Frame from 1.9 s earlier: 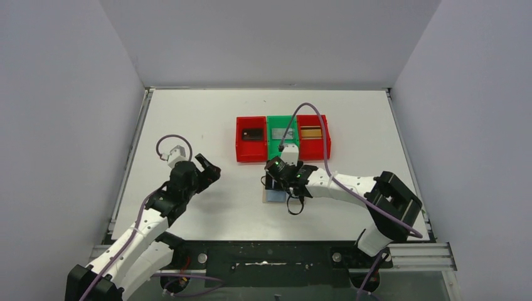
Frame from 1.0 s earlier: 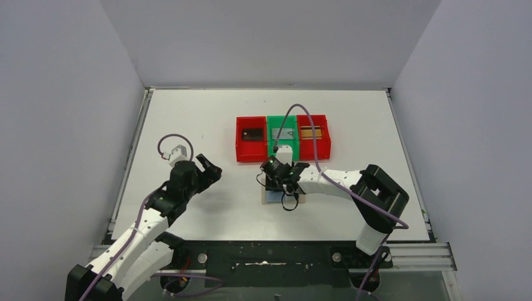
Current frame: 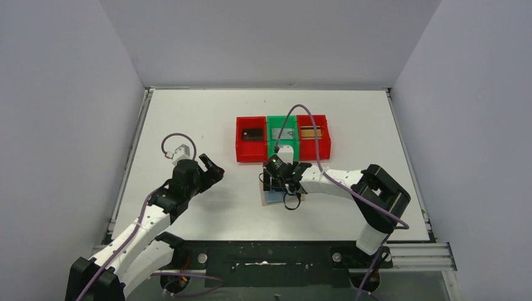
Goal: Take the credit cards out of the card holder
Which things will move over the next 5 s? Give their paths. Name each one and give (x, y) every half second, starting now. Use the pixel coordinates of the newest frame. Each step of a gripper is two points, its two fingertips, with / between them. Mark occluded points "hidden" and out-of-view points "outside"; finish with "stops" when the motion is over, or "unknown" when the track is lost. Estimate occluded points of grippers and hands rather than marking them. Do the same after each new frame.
robot's left gripper: (206, 180)/(221, 171) (206, 180)/(221, 171) (206, 179)/(222, 170) (208, 180)/(223, 171) (219, 179)/(234, 172) (222, 180)/(237, 174) (222, 180)/(237, 174) (222, 180)/(237, 174) (222, 180)/(237, 174) (222, 180)/(237, 174) (243, 179)/(257, 177)

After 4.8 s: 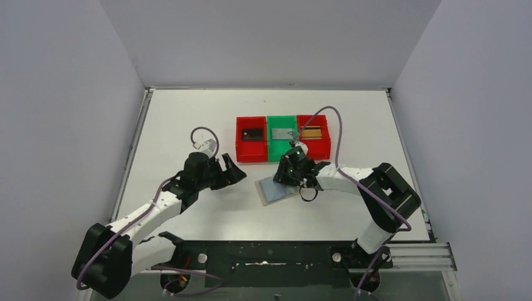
robot's left gripper: (230, 179)/(244, 175) (255, 181)/(267, 178) (265, 174)/(275, 171) (270, 182)/(277, 180) (276, 185)/(283, 182) (282, 182)/(288, 180) (274, 170)/(281, 167) (220, 166)/(230, 160) (217, 168)/(226, 162) (217, 169)/(227, 163) (230, 172)/(240, 167)
robot's right gripper: (276, 180)/(281, 181) (278, 178)/(281, 180) (278, 177)/(282, 180) (280, 176)/(284, 180) (294, 172)/(303, 177) (302, 173)/(310, 176) (294, 177)/(303, 178) (274, 184)/(291, 182) (273, 190)/(290, 187) (275, 189)/(284, 187) (282, 184)/(285, 184)

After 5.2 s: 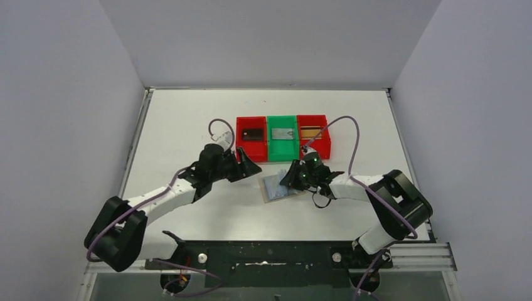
robot's left gripper: (250, 172)/(259, 169) (271, 174)/(280, 171) (273, 177)/(281, 173) (273, 177)/(282, 173) (280, 178)/(287, 175) (291, 181)/(299, 178) (272, 166)/(281, 163) (241, 174)/(252, 170) (249, 181)/(258, 177) (264, 181)/(270, 179) (267, 185)/(272, 183)
robot's right gripper: (283, 183)/(285, 184) (284, 183)/(286, 184) (285, 182)/(288, 184) (284, 181)/(289, 184) (288, 180)/(296, 183) (305, 170)/(315, 175) (303, 175)/(313, 179) (282, 173)/(291, 175) (278, 179)/(286, 181) (281, 183)/(286, 185) (280, 183)/(284, 185)

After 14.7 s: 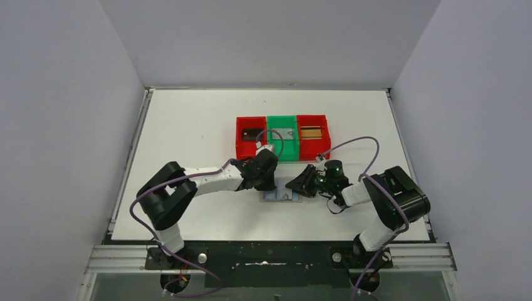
silver credit card: (284, 190) (284, 190) (286, 189) (292, 183) (305, 167) (300, 149) (287, 137) hidden hidden hidden hidden
robot's left gripper: (272, 187)/(272, 187) (272, 187)/(272, 187) (272, 187)/(272, 187) (272, 187)/(272, 187) (271, 185)/(276, 185) (244, 176)/(255, 173) (216, 173)/(232, 166) (212, 178)/(227, 171) stops
robot's right gripper: (287, 186)/(289, 187) (287, 185)/(287, 186) (289, 186)/(289, 186) (296, 181)/(296, 181) (307, 166)/(307, 166) (307, 154)/(307, 154) (292, 133)/(292, 133) (287, 134)/(287, 134) (284, 133)/(284, 133) (286, 133)/(286, 132) (287, 137)/(287, 131)

